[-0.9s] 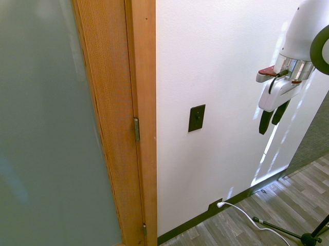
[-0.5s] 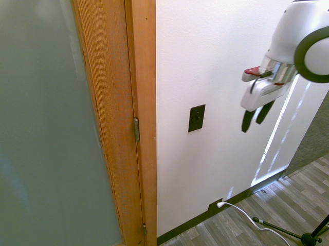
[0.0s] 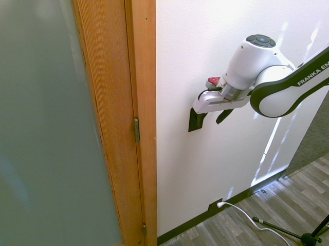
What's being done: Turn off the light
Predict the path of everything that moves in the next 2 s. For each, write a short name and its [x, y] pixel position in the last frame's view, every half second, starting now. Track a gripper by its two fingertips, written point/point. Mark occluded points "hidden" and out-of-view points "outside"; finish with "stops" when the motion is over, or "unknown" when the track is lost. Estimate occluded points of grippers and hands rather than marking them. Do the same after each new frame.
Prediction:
robot gripper: [198, 126]/[217, 124] [197, 121]/[213, 118] [198, 120]/[206, 118] [198, 120]/[201, 119] [198, 121]/[200, 120]

